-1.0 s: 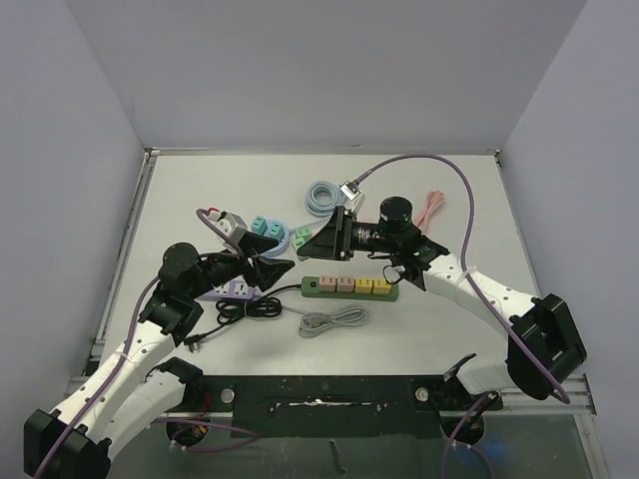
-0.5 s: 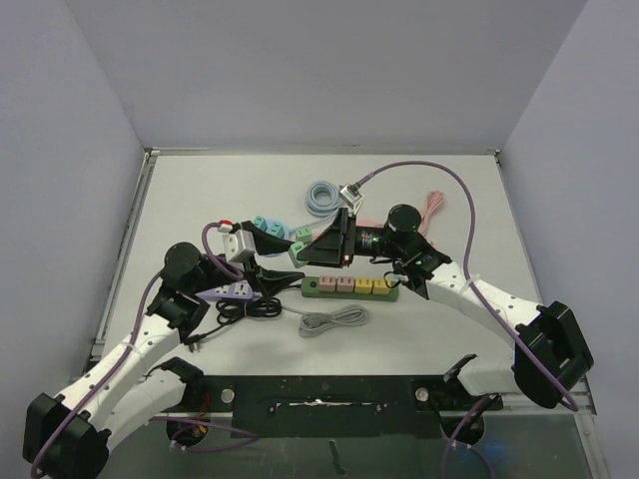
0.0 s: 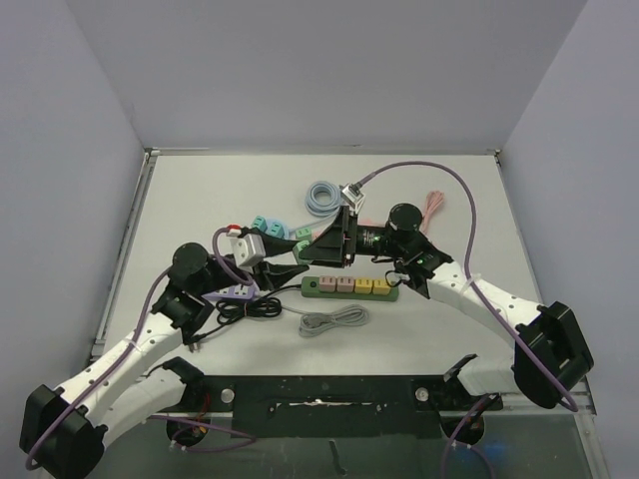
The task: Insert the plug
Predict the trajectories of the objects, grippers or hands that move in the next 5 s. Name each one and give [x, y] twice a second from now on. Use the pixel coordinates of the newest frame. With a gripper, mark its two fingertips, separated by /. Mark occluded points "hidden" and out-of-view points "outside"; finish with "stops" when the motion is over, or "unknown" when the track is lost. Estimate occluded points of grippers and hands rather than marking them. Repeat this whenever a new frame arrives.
green plug adapter: [302, 252] [295, 256] [293, 264] hidden [338, 228] [340, 219] [322, 227] [318, 232] stops
left gripper: [309, 267]/[299, 243] [300, 269]/[289, 249] [297, 276]/[288, 256] [297, 278]/[286, 257] [291, 268]/[275, 255] [261, 253]/[234, 233] [252, 262]/[226, 236] [248, 267]/[222, 241] stops
right gripper: [300, 257]/[303, 249] [303, 255]/[307, 248] [290, 264]/[295, 258] [287, 268]/[291, 261] [332, 240]/[329, 231] [343, 228]/[336, 215] [328, 233]/[320, 223] [321, 237]/[316, 227] stops

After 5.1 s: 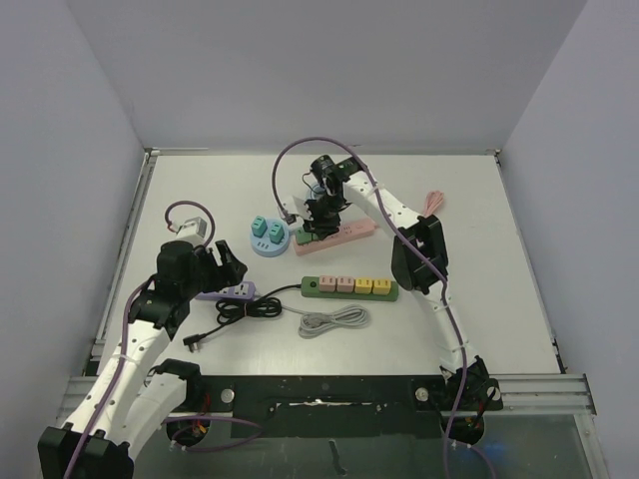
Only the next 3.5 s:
left gripper: [247, 268]/[222, 242] [247, 268]/[221, 242] [247, 268]/[221, 242] [246, 268]/[221, 242] [243, 265]/[218, 240] [239, 253]/[208, 230] [212, 239]/[172, 231] [192, 246]/[151, 244]
right gripper: [321, 238]/[316, 228] [321, 239]/[316, 228] [321, 239]/[316, 228] [324, 243]/[311, 230] [337, 244]/[320, 227] [382, 260]/[379, 241] [442, 278]/[463, 288] [476, 289]/[496, 308]

